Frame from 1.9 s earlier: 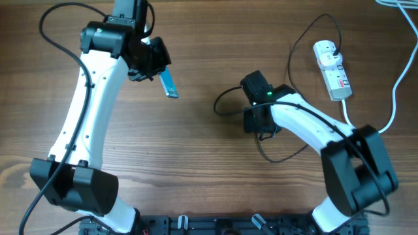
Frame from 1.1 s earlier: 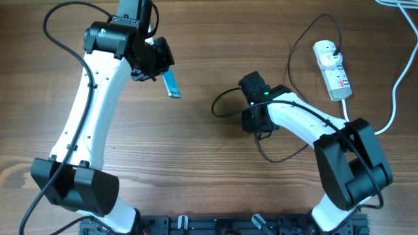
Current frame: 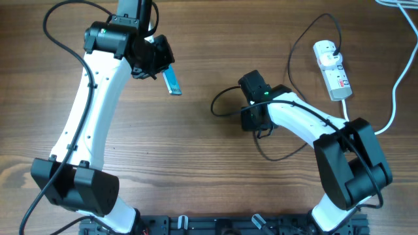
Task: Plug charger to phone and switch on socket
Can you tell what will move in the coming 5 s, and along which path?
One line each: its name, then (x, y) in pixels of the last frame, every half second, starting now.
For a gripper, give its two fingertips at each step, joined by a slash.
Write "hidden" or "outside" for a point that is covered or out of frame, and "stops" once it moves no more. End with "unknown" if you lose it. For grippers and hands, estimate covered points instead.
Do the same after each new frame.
blue Galaxy smartphone: (168, 74) (178, 51) (201, 43) (220, 48) (226, 48) (227, 47) (227, 48) (227, 49) (227, 49) stops
black charger cable plug: (253, 122) (247, 108) (241, 105) (237, 102) (232, 98) (231, 95) (233, 93) stops
robot's left gripper: (165, 65)/(166, 64) (176, 46)/(176, 45) (205, 39)/(206, 38) (222, 43)/(222, 42) (227, 43)/(228, 43) (228, 42)/(228, 42) (226, 43)/(226, 43) (228, 45)/(228, 44) (228, 45)/(229, 45) stops
robot's right gripper: (254, 125)/(255, 125) (246, 113)/(247, 113) (243, 117)/(244, 117) (234, 110)/(235, 110) (232, 107)/(232, 107) (231, 106)/(232, 106) (235, 103)/(235, 103) (235, 102)/(235, 102) stops

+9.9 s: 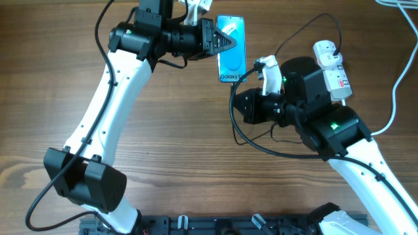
blue Galaxy smartphone: (231, 48) (231, 48) (232, 48) (232, 48) (232, 48) (231, 49) (230, 49) (228, 48) (228, 48) (227, 48) (224, 54)

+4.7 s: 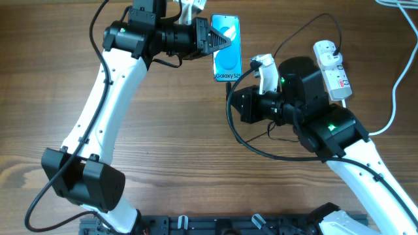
blue Galaxy smartphone: (227, 48) (222, 59) (217, 70) (216, 81) (226, 94) (222, 95) (222, 91) (223, 93) (220, 95) (217, 95) (221, 96)
black charger cable plug: (229, 87) (223, 95) (218, 104) (216, 113) (223, 122) (220, 122) (222, 118) (222, 119) (220, 121) (217, 121) (221, 122)
robot's left gripper: (229, 45)/(229, 45) (230, 49)/(231, 48) (221, 57)/(222, 57) (216, 80)/(217, 80) (228, 92)/(228, 92) (224, 95)/(224, 95) (225, 89)/(225, 89) (223, 91)/(226, 90) (216, 94)/(223, 93) (209, 95)/(221, 93) (204, 95)/(217, 94)
robot's right gripper: (229, 95)/(230, 95) (225, 91)/(235, 89) (224, 103)/(246, 100) (245, 115)/(277, 115) (251, 116)/(284, 117) stops

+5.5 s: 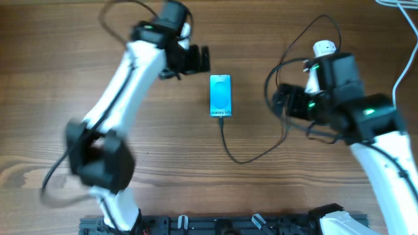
robot's left gripper: (176, 71)/(207, 66) (152, 70)/(188, 64) stops
robot's right gripper: (277, 96)/(312, 104) (339, 45)/(376, 62) (354, 37)/(390, 55) (372, 46)/(406, 66) (364, 53)/(394, 72) (356, 54)/(382, 73) (353, 61)/(377, 82) (354, 62)/(376, 83) (345, 68)/(366, 89) stops

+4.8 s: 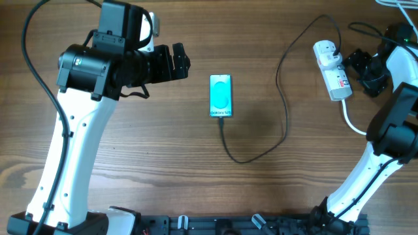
robot's right gripper: (344, 69)/(364, 90) (344, 68)/(364, 89) (342, 65)/(361, 86) (340, 67)/(359, 88) (336, 70)/(355, 91) (353, 55)/(376, 80) (353, 74)/(382, 100) (339, 121)/(369, 143) (338, 121)/(368, 143) (343, 121)/(373, 144) (305, 121)/(338, 124)

